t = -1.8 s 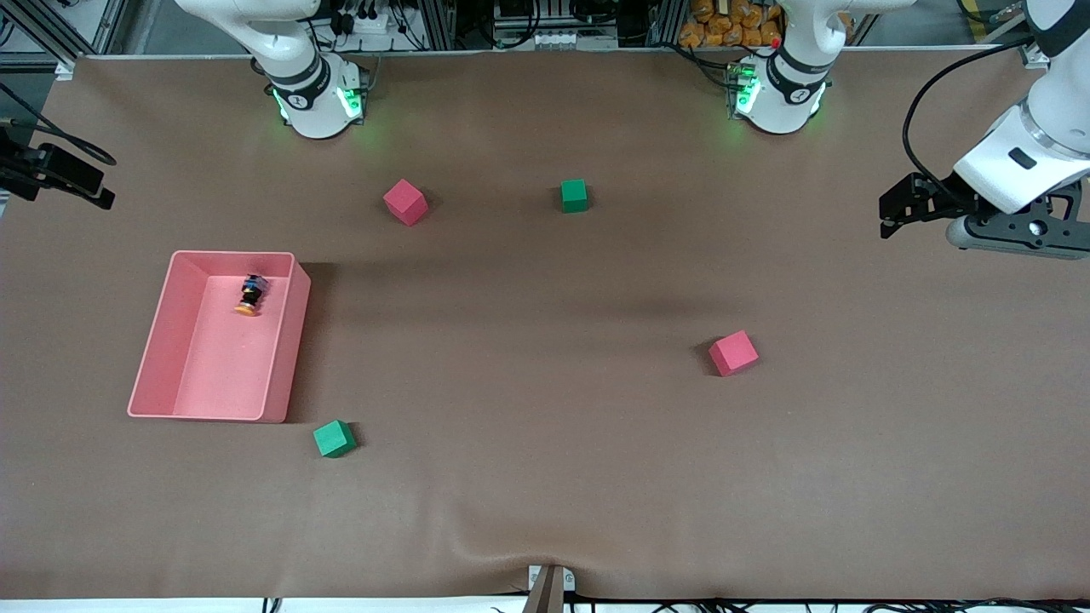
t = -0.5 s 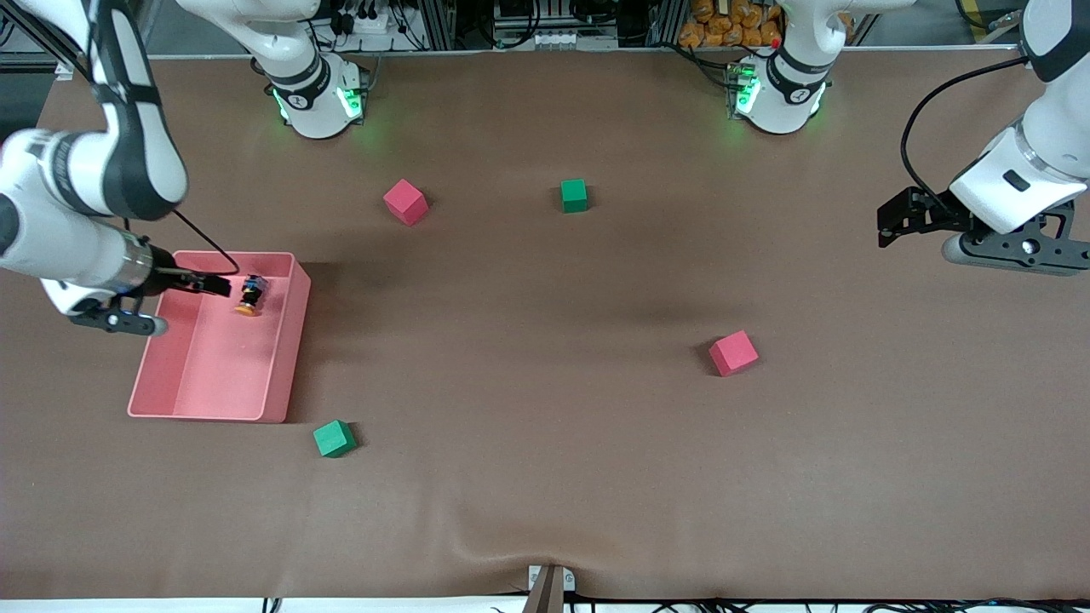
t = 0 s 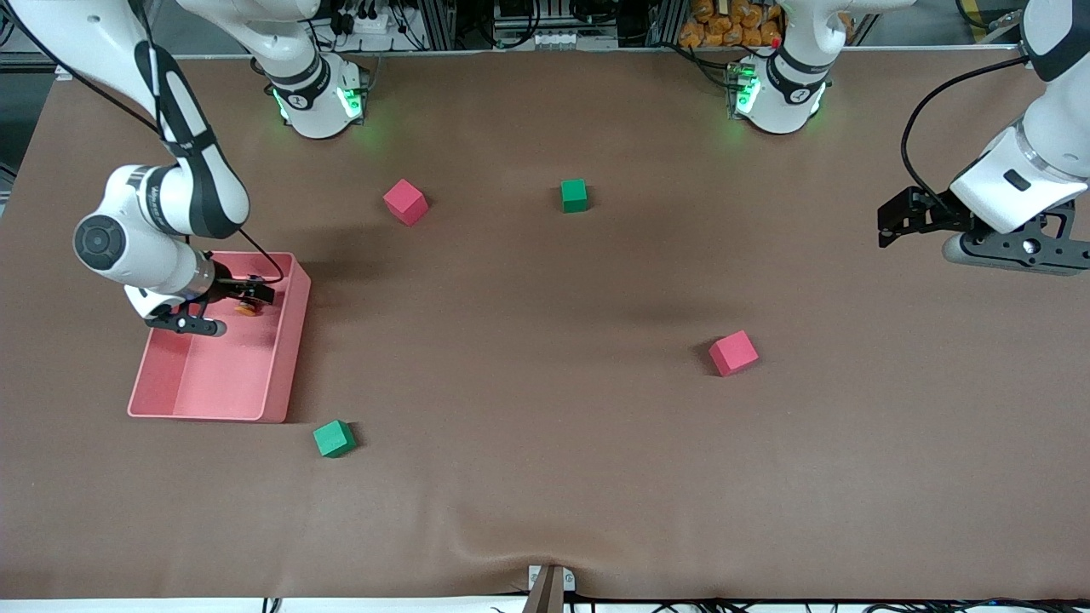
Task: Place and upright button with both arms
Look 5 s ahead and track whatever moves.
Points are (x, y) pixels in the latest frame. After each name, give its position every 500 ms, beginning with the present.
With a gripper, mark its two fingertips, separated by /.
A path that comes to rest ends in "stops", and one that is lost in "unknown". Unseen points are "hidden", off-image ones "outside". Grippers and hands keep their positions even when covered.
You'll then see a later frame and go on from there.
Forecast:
black push button with orange cap: (250, 295) (250, 295) (250, 295) (237, 303) (246, 314) (261, 322) hidden hidden (547, 339) (574, 330) (602, 320)
robot's left gripper: (884, 243)/(954, 251) (884, 243)/(955, 251) (882, 242)/(953, 251) (878, 245)/(949, 255) (877, 246)/(949, 256) (877, 246)/(948, 256) (876, 247)/(947, 257) (876, 247)/(947, 257) (876, 247)/(948, 257) (886, 250)/(957, 259) (917, 263)/(986, 267)
robot's right gripper: (224, 293)/(266, 299) (230, 289)/(270, 293) (243, 287)/(271, 290) (242, 296)/(257, 296) (208, 298)/(225, 296) (297, 317)/(315, 310) (430, 340)/(447, 332) (485, 343)/(501, 337) (542, 340)/(558, 335) (581, 332)/(597, 328) (598, 315)/(614, 312)

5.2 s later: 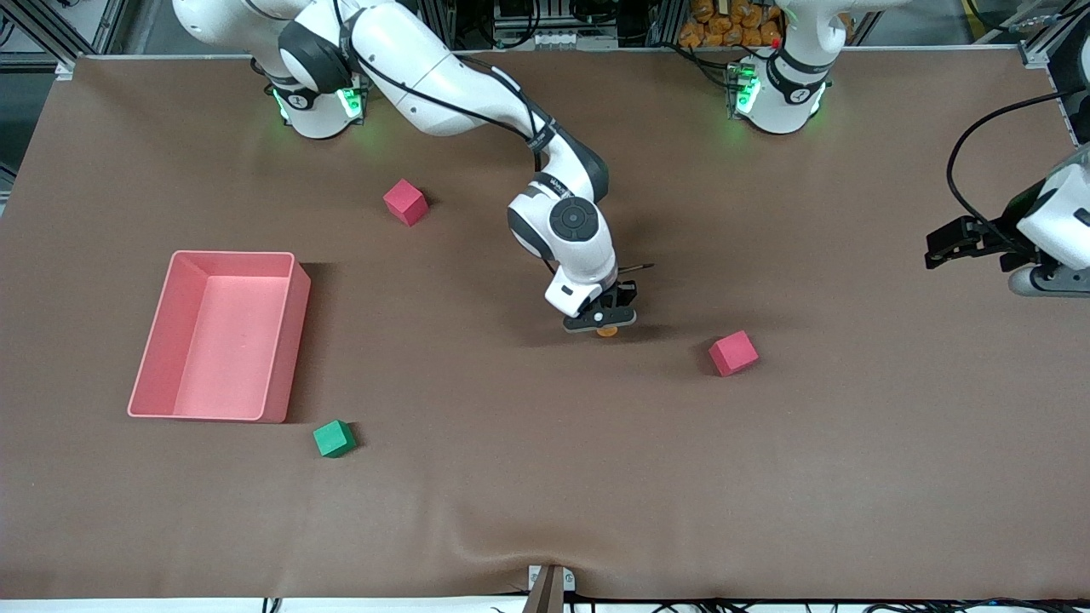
robot's left gripper: (930, 264)/(1000, 265) (927, 256)/(996, 258) (848, 248)/(915, 255) (775, 256)/(833, 259) (666, 257)/(720, 258) (611, 311)/(659, 310) (591, 323)/(634, 318) (586, 317)/(620, 310) (593, 316)/(617, 311) (596, 319)/(611, 314) (595, 343)/(610, 336)
robot's right gripper: (598, 313)/(613, 311) (581, 325)/(619, 319) (517, 336)/(569, 335) (364, 345)/(423, 348) (203, 294)/(264, 297) (61, 228)/(127, 229) (49, 217)/(119, 217) (44, 217)/(115, 217) (28, 213)/(100, 214) (18, 200)/(89, 203) (7, 200)/(79, 204)

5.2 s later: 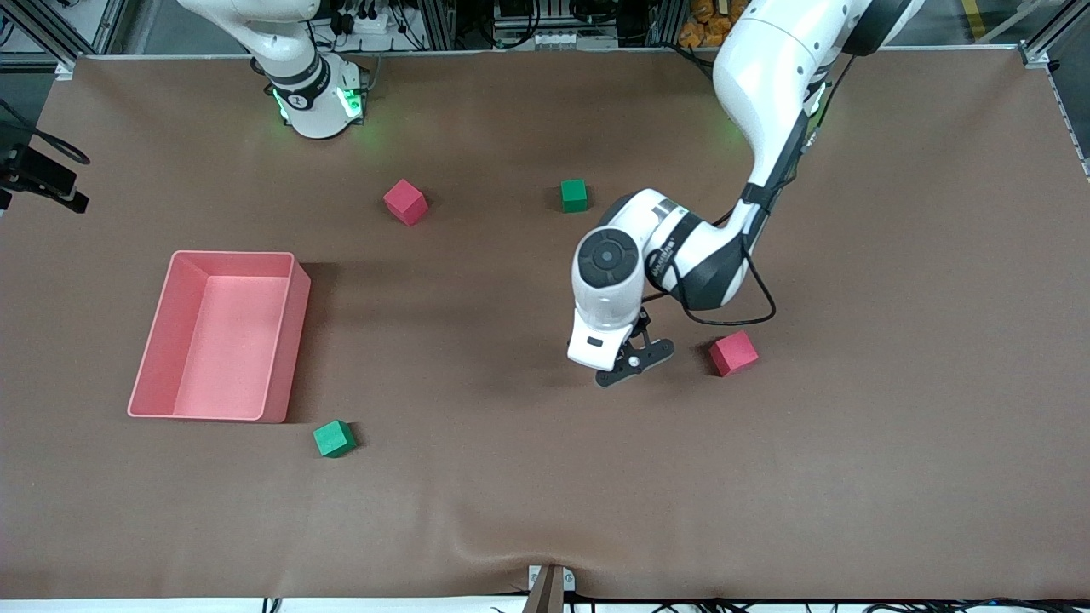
black push button with orange cap: hidden hidden (561, 346) (543, 339) stops
robot's left gripper: (600, 353)/(616, 345) (586, 367)/(601, 357) (551, 350)/(565, 342) (530, 344)/(545, 339) (532, 348)/(547, 343) (519, 346)/(554, 335) (495, 307)/(536, 287) (485, 274)/(529, 248) (574, 315)/(616, 277) (722, 384)/(767, 342) (850, 397)/(898, 359)
robot's right gripper: (12, 204)/(83, 207) (21, 213)/(91, 217) (25, 214)/(93, 217) (27, 215)/(95, 217) stops

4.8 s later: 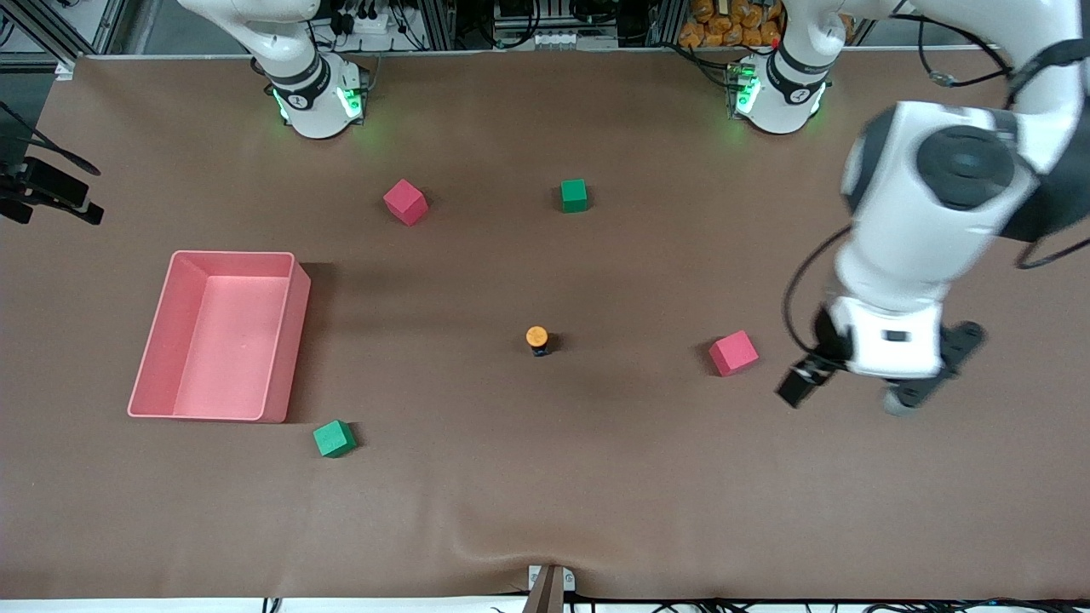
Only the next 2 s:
robot's left gripper: (792, 402)/(837, 361) (890, 368)/(949, 339) (934, 297)/(1001, 285) (927, 238)/(994, 230) (917, 216)/(987, 213)

